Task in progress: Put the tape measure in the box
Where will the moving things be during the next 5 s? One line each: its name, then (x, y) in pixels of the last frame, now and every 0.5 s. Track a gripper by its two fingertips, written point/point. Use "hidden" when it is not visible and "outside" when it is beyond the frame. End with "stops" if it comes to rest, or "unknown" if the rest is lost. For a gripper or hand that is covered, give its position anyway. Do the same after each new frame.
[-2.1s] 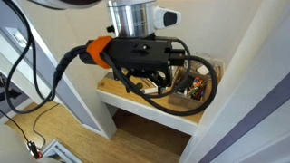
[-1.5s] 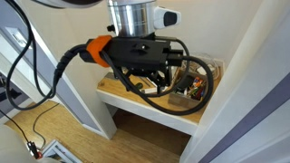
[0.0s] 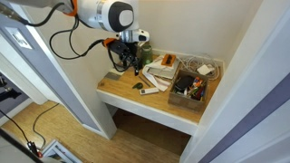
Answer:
green and black tape measure: (138, 86) (138, 86) (138, 86) (138, 86) (138, 86) (138, 86) (138, 86) (138, 86) (138, 86) (139, 85) (142, 79)
gripper: (137, 75)/(126, 69) (137, 75)/(127, 68) (139, 78)/(129, 72) (140, 82)/(131, 76) (141, 84)/(133, 79) (142, 86)/(134, 81) (143, 87)/(135, 81) (143, 87)/(135, 82) (143, 87)/(135, 82) (142, 87)/(137, 84) (145, 81)/(140, 77)

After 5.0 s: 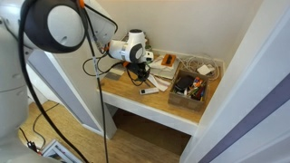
green and black tape measure: (142, 79) (158, 69) (164, 71) (169, 73) (178, 81) (186, 88) (193, 92) (196, 94) stops
gripper: (145, 81)/(140, 77) (160, 73)/(156, 68) (167, 74)/(163, 68) (171, 76)/(167, 70) (182, 87)/(180, 80) (190, 92)/(188, 85) (198, 95)/(196, 88) (200, 98)/(199, 92) (201, 98)/(199, 90) (200, 90)/(196, 79) (190, 83)/(182, 74)

